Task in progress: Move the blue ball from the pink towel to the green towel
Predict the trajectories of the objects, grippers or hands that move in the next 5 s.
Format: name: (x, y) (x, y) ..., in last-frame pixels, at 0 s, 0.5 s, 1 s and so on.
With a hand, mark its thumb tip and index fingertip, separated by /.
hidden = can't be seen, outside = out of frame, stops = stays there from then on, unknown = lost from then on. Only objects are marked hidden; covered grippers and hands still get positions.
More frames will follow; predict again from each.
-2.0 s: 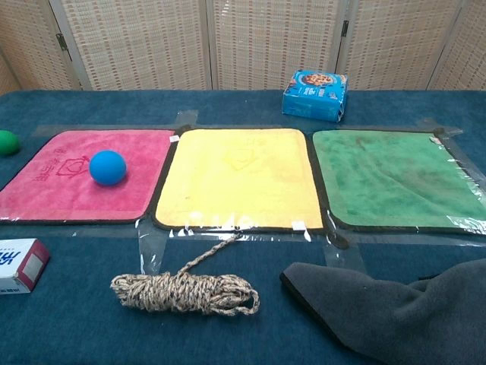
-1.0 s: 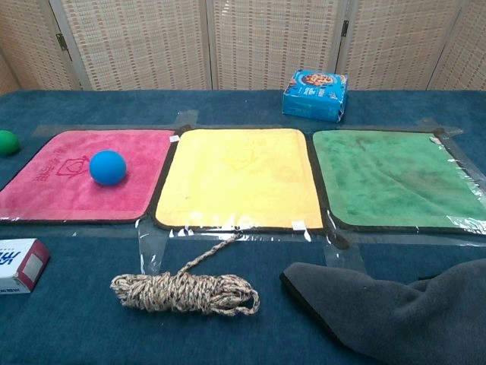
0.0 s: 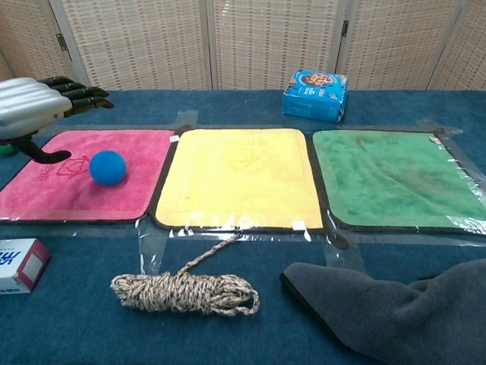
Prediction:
blue ball: (108, 168) (108, 168) (108, 167) (118, 164) (150, 160) (150, 162) (152, 162) (197, 160) (216, 157) (219, 158) (234, 159)
left robot hand: (70, 154)/(113, 106) (83, 169)/(127, 126) (89, 175)/(131, 133) (100, 169)/(142, 128) (132, 156)/(173, 112) (128, 149)/(168, 104) (133, 163)/(172, 122) (179, 159)/(217, 115) (186, 147)/(225, 100) (186, 155)/(222, 112) (216, 151)/(253, 106)

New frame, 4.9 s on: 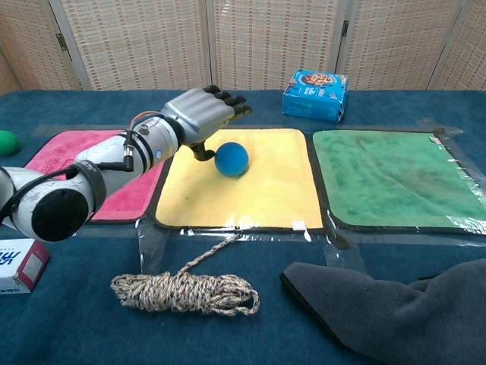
blue ball: (232, 159) (240, 158) (240, 158) (240, 158) (240, 158) (240, 158) (240, 158) (245, 158) (269, 158) (285, 159) (287, 160)
left robot hand: (213, 154)/(251, 111) (212, 138)/(248, 87) (153, 118)/(186, 60) (99, 115)/(131, 51) (67, 107)/(96, 40) (49, 107)/(75, 40) (42, 110)/(67, 44) stops
right robot hand: outside outside outside (442, 151)/(350, 73) (335, 160)/(252, 117) (288, 172)/(225, 150) (260, 169)/(214, 158) (252, 169)/(219, 167) (273, 160)/(256, 164) (287, 150)/(280, 157) (288, 153)/(277, 160)

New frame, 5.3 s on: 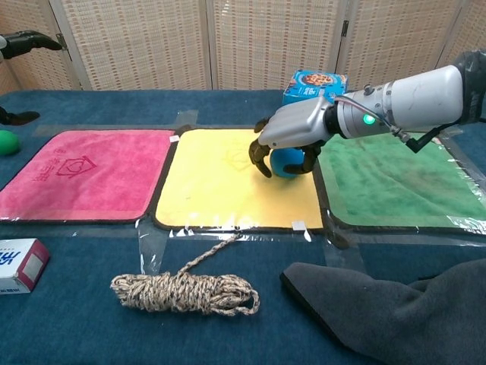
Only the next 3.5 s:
blue ball: (287, 160) (306, 162) (328, 165) (353, 168) (376, 170) (375, 169) (393, 167) (392, 168)
left robot hand: (39, 115)/(62, 48) (41, 115)/(64, 48) (46, 113)/(68, 47) (50, 112)/(72, 46) (52, 112)/(74, 45) (52, 110)/(74, 43) (45, 109)/(68, 40) (39, 108)/(60, 39)
right robot hand: (286, 169)/(270, 176) (300, 169)/(294, 176) (321, 168)/(319, 175) (351, 157)/(349, 164) (380, 144)/(377, 151) (381, 177)/(374, 185) (396, 176)/(390, 183) (420, 140)/(396, 142)

